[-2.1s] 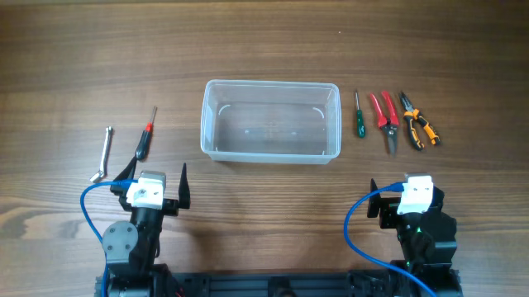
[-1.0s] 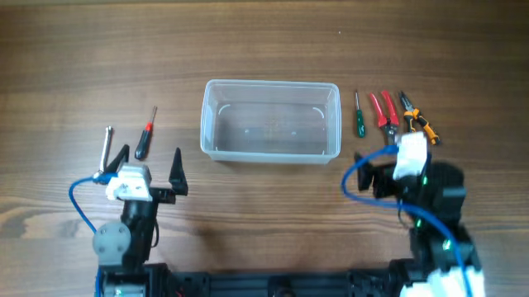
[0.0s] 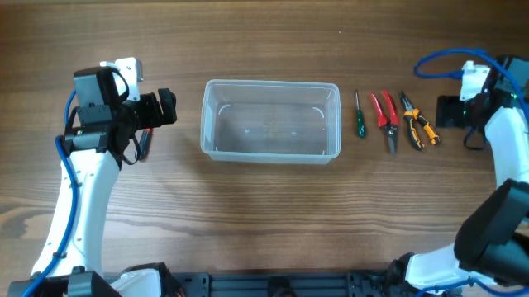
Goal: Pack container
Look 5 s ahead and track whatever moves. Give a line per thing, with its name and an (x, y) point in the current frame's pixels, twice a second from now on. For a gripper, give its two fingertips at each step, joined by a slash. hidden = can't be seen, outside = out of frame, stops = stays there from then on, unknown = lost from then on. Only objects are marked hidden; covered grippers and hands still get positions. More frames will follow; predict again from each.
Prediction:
orange and black pliers: (419, 122) (419, 122) (418, 121) (430, 106) (404, 94) (296, 109) (278, 109) stops
robot's right gripper: (439, 112)/(472, 113) (420, 135)/(450, 132) (426, 136)/(434, 136) (428, 140)/(431, 140) (438, 88)/(441, 89) (300, 107)/(301, 105) (303, 99)/(309, 79) (374, 98)/(404, 97) (367, 113)/(386, 113) (375, 114)/(384, 114) (381, 119)/(385, 119)

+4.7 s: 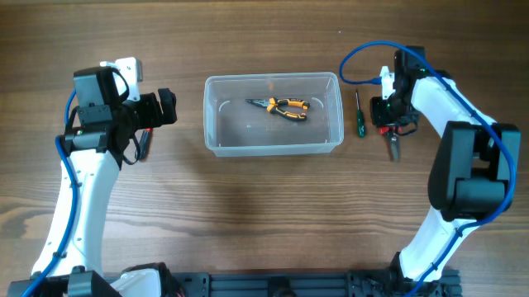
red-handled snips: (390, 128) (391, 125) (299, 66) (264, 108) (250, 124) (250, 124) (250, 124) (250, 124) (250, 124) hidden (250, 124)
small green screwdriver: (360, 116) (360, 116) (360, 116) (360, 116) (360, 116) (360, 116) hidden hidden hidden hidden (242, 147)
robot's right gripper: (378, 121)/(386, 121) (383, 122)/(385, 122) (296, 76)/(297, 75) (241, 125)/(241, 123) (269, 91)/(279, 70) (370, 100)/(390, 102) (358, 118)/(370, 120) (367, 99)/(370, 99) (251, 111)/(251, 107) (260, 142)/(258, 129) (438, 25)/(463, 33)

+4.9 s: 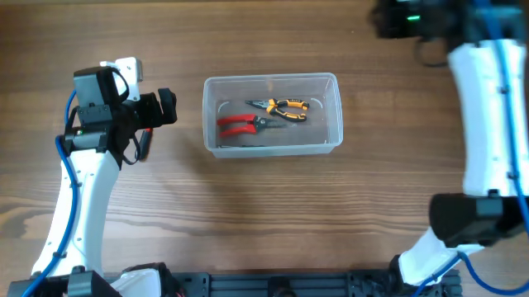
red and black screwdriver: (146, 134) (146, 134) (146, 134) (146, 134) (145, 134) (143, 134) hidden (295, 141) stops
robot's left gripper: (134, 101)/(174, 97) (133, 151)/(167, 144) (115, 128)/(155, 127) (124, 126)/(155, 132) (137, 134)/(154, 137) (150, 132)/(151, 132) (269, 87)/(270, 88) (297, 127)/(297, 129) (274, 90)/(290, 128) (84, 132)/(118, 120) (92, 136)/(117, 132)
robot's right gripper: (379, 17)/(404, 16) (436, 73)/(472, 95) (443, 55)/(479, 77) stops

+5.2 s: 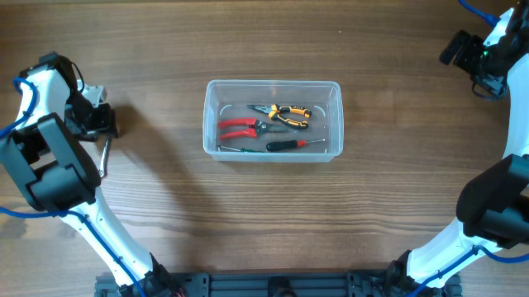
silver socket wrench: (103, 155) (108, 153) (201, 79) hidden (279, 130) stops
robot's left gripper: (97, 139)/(118, 136) (114, 140)/(115, 140) (202, 53)/(203, 54) (294, 130)/(294, 130) (278, 57)/(296, 96) (76, 61)/(129, 54) outside/(61, 79) stops
robot's right gripper: (443, 55)/(479, 76) (443, 55)/(479, 76) (443, 55)/(479, 76) (443, 55)/(479, 76) (444, 52)/(480, 74) (434, 24)/(476, 38) (461, 133)/outside (449, 148)/(519, 149) (387, 167)/(438, 159) (363, 179)/(405, 169) (363, 179)/(406, 170)

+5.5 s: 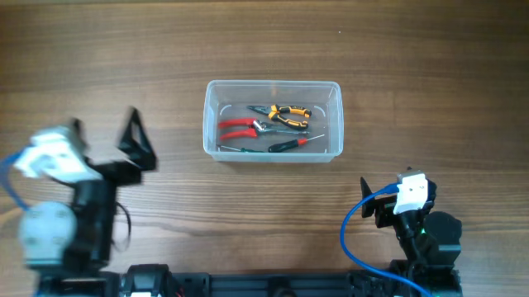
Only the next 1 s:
robot's left gripper: (79, 118)/(135, 109) (138, 165)/(178, 160) (141, 168)/(180, 163)

